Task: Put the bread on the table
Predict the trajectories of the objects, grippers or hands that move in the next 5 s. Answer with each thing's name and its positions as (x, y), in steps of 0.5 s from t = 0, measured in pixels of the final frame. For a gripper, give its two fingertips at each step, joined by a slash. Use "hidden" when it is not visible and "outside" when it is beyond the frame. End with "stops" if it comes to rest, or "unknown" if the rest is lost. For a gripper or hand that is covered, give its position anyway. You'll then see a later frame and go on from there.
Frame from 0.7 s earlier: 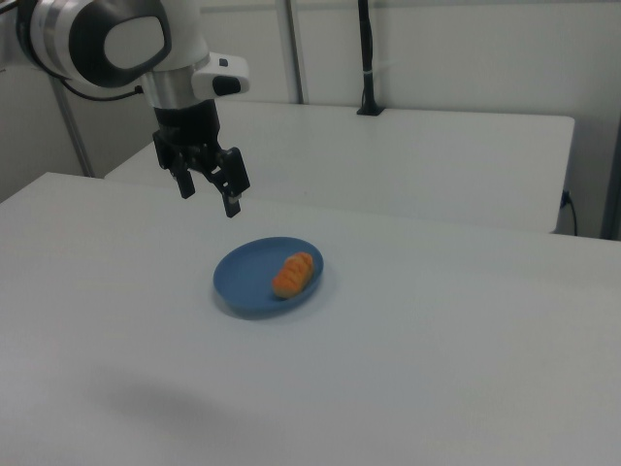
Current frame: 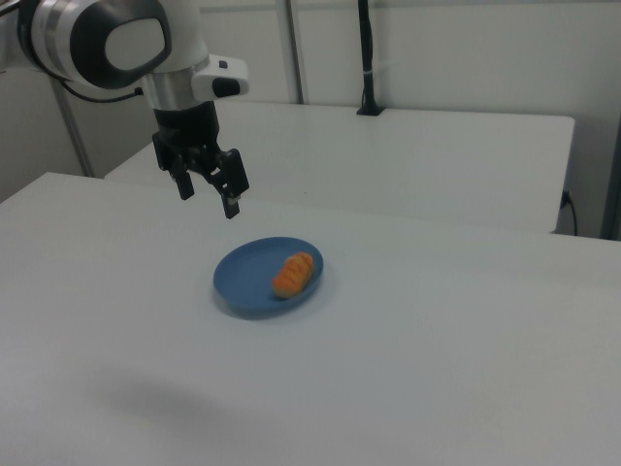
bread loaf: (293, 275) (293, 275) (293, 275) (293, 275) (293, 275) (292, 275) (289, 274) (295, 268) (315, 252) (335, 236) (379, 239)
gripper: (233, 214)/(192, 198) (234, 215)/(193, 198) (234, 215)/(192, 198) (245, 225)/(204, 210) (292, 248)/(254, 236) (315, 265)/(279, 254) (305, 276)/(272, 267) (293, 277)/(280, 274) (292, 266)/(287, 265) (303, 228)/(298, 227) (380, 239)/(374, 239)

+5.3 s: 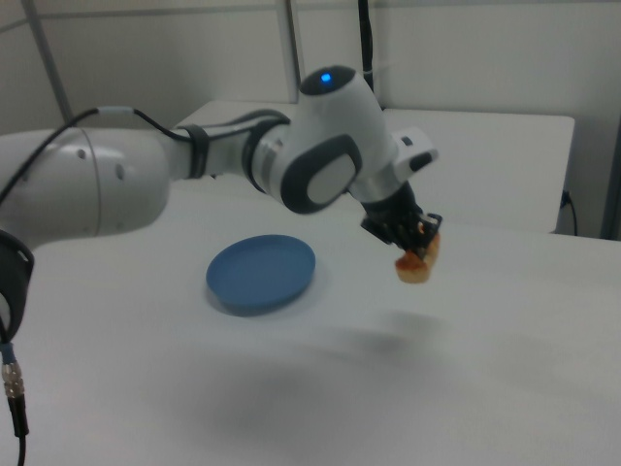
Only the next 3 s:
bread loaf: (418, 255) (430, 278) (443, 300) (450, 309) (455, 313) stops
gripper: (421, 256)/(416, 255) (453, 290)/(447, 290) (451, 300)/(446, 299) (454, 311)/(445, 309) (473, 312)/(431, 303) (479, 303)/(436, 292) (423, 238)/(384, 219)

